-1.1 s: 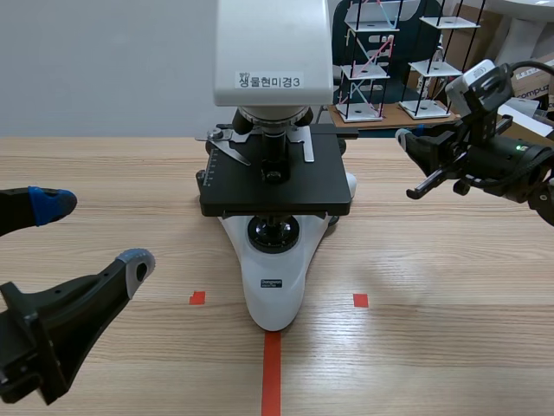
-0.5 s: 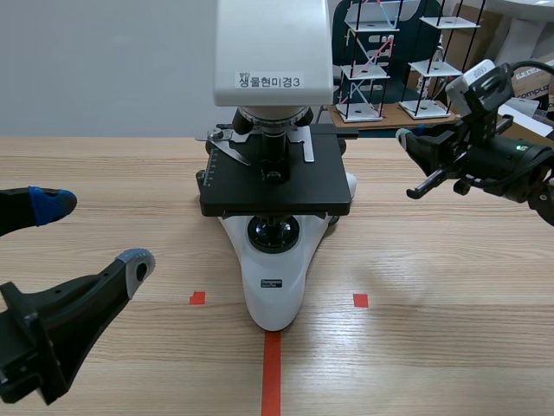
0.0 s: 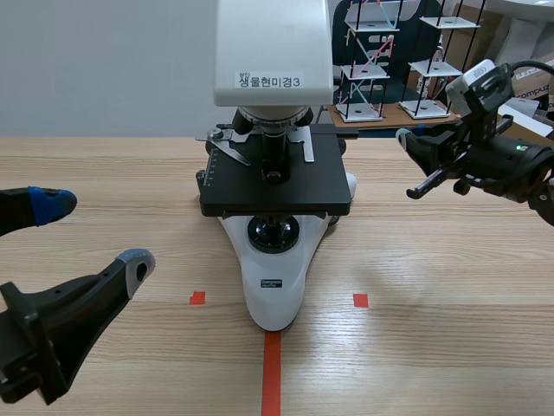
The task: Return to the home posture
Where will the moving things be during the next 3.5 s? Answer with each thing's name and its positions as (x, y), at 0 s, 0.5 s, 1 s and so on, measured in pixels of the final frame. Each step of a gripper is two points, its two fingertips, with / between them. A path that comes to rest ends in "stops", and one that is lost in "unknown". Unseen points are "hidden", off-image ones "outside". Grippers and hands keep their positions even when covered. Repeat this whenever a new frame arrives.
robot's right gripper: (406, 134)/(406, 134) (399, 159)/(410, 151) (388, 209)/(448, 165) (374, 250)/(456, 181) (371, 251)/(454, 181) (371, 251)/(454, 181) (371, 251)/(454, 181) (371, 246)/(455, 179)

